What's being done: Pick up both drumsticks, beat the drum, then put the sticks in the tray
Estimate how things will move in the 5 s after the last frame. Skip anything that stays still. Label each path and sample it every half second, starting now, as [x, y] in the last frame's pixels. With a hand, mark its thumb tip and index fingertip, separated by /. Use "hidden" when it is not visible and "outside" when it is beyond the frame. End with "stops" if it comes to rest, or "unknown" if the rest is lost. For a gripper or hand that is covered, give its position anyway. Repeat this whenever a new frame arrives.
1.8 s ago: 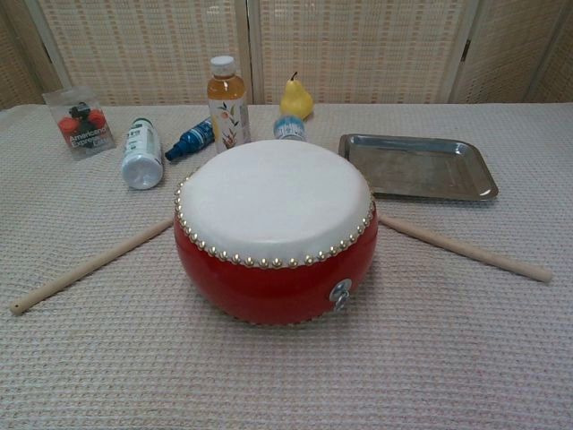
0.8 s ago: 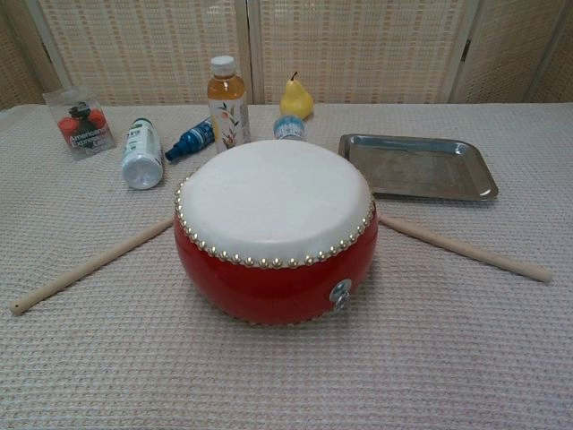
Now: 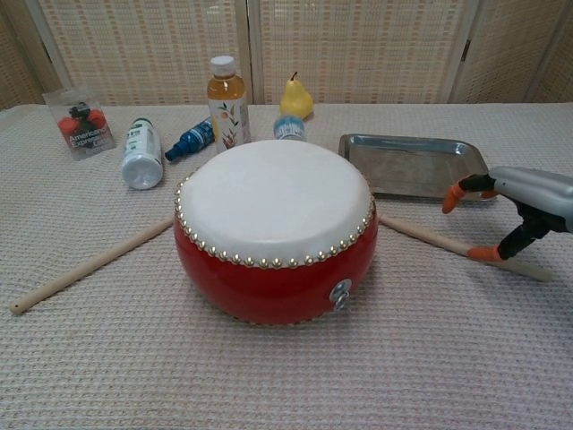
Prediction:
wooden drumstick: [460, 247] [460, 247] [457, 246] [454, 250] [446, 223] [476, 182] [513, 173] [549, 174] [564, 195] [552, 197] [531, 192]
right robot hand: [469, 254]/[446, 211] [433, 256]/[413, 219] [426, 248]/[420, 235] [431, 259]/[422, 241] [431, 234]/[429, 220] [453, 166]/[443, 176] [502, 148]/[486, 147] [539, 142]/[521, 132] [518, 180]/[512, 169] [485, 208]/[496, 197] [469, 216]/[487, 209]

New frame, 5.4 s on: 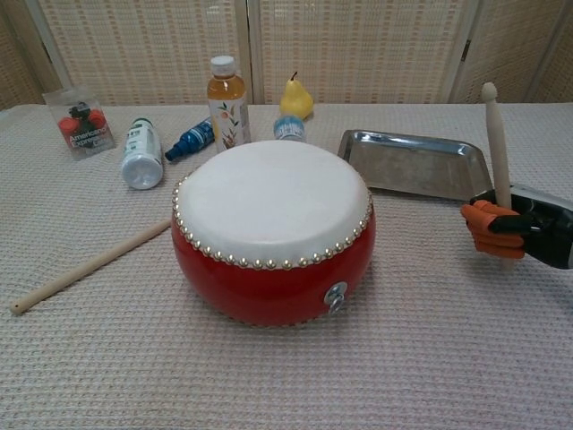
wooden drumstick: [500, 179] [504, 151] [540, 20] [552, 11] [559, 6] [565, 2] hidden hidden hidden hidden hidden
wooden drumstick: [98, 261] [98, 261] [98, 261] [99, 261] [96, 264] [74, 274] [32, 285] [18, 291] [18, 291] [16, 299] [14, 304]
left robot hand: outside outside [6, 273]/[48, 207] [31, 305]/[66, 247] [37, 305]/[56, 273] [15, 295]/[24, 278] outside [0, 305]/[5, 250] [20, 300]/[42, 276] [23, 307]/[38, 289] [38, 310]/[52, 291]
right robot hand: [463, 210]/[479, 206] [480, 178]/[500, 172] [532, 69]/[552, 54] [542, 63]/[563, 49] [548, 60]/[568, 46] [554, 57]/[571, 43] [559, 62]/[571, 47] [570, 58]/[571, 45] outside outside outside

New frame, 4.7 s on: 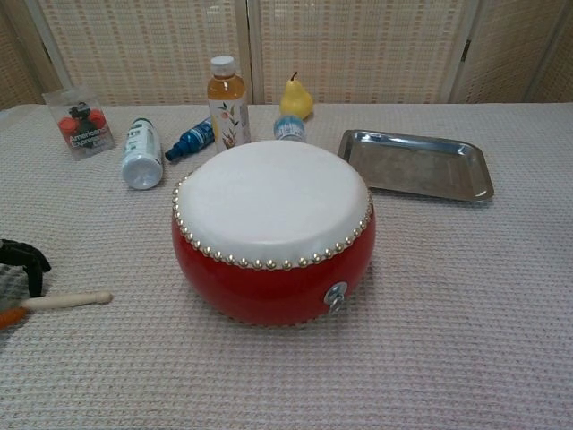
wooden drumstick: [14, 305] [14, 303] [14, 298] [8, 251] [3, 231] [9, 219] [4, 236] [3, 238] [2, 261] [1, 266] [2, 267]
left robot hand: [23, 311]/[35, 296] [47, 310]/[64, 288] [52, 303]/[60, 285] [32, 252]/[25, 238] [5, 195]/[4, 179] [0, 179]/[1, 162] [0, 175]/[25, 157] [4, 177]/[23, 166] [1, 177]/[14, 189] [29, 201]/[30, 218] [57, 230]/[46, 238]

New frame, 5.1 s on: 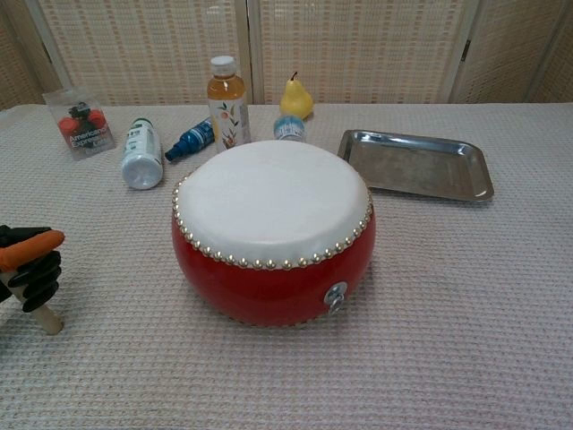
wooden drumstick: hidden hidden hidden hidden hidden hidden hidden [453, 128] [424, 125] [413, 108] [413, 117]
wooden drumstick: [2, 268] [4, 261] [5, 258] [6, 250] [8, 229] [9, 201] [13, 141] [46, 104] [109, 132] [145, 152] [147, 143]
left robot hand: [62, 236]/[49, 242] [78, 259]/[64, 254] [83, 273]/[62, 263] [78, 271]/[59, 268] [58, 254]/[44, 253] [26, 218]/[13, 216] [17, 154]/[9, 151] [63, 119]/[47, 114] [122, 147]/[107, 143] [144, 166]/[131, 162] [143, 157]/[129, 155]
right robot hand: outside outside outside outside outside outside outside [454, 153]/[467, 142] [429, 147]/[440, 137] [418, 133]/[430, 123] [417, 141]/[428, 131]

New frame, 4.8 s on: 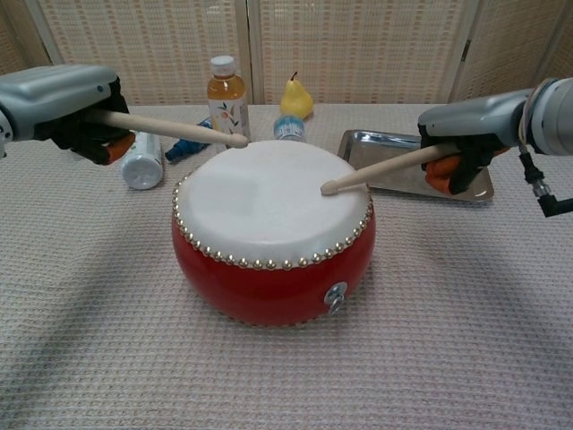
wooden drumstick: [419, 157] [403, 56] [399, 159] [408, 152] [410, 112] [408, 97] [410, 123] [409, 116] [408, 96] [410, 117] [433, 110]
wooden drumstick: [136, 123] [163, 174] [141, 120] [147, 117] [159, 140] [161, 148] [157, 132] [163, 142] [158, 146] [140, 120] [107, 88]
left robot hand: [133, 137]/[119, 136] [158, 188]/[145, 183] [138, 133]/[124, 132] [142, 130]/[128, 128] [153, 154]/[139, 151] [155, 163]/[141, 159] [152, 147]/[138, 144] [157, 155]/[142, 152] [154, 159]/[140, 156] [136, 135]/[122, 132] [106, 106]/[91, 103]
right robot hand: [427, 177]/[436, 168] [403, 87]/[417, 74] [406, 181]/[417, 172] [414, 171]/[424, 162] [413, 135]/[425, 125] [411, 123]/[423, 113] [415, 146]/[426, 136] [413, 141]/[424, 130] [410, 124]/[422, 113] [411, 145]/[423, 134] [430, 136]/[440, 126]

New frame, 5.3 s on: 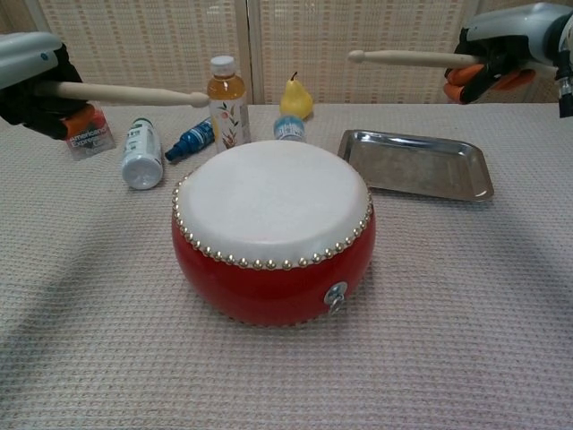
wooden drumstick: [455, 61] [436, 109] [425, 146] [422, 171] stops
wooden drumstick: [91, 92] [68, 90] [54, 88] [54, 86] [107, 104] [166, 111] [211, 109] [231, 109] [240, 108] [247, 107] [245, 107]
left robot hand: [92, 110]/[77, 107] [73, 109]/[56, 107] [61, 107]/[45, 104] [61, 106]/[45, 103] [107, 121]/[91, 117] [158, 124]/[145, 121] [192, 120]/[181, 116] [206, 119]/[195, 115] [215, 118]/[204, 114] stops
right robot hand: [445, 88]/[455, 78] [439, 137]/[445, 121] [429, 160]/[429, 138] [424, 159]/[420, 121] [423, 106]/[405, 69] [398, 92]/[372, 58] [327, 130]/[308, 96] [276, 150]/[270, 120] [256, 142]/[258, 119] [248, 126]/[254, 108] [247, 126]/[254, 106]

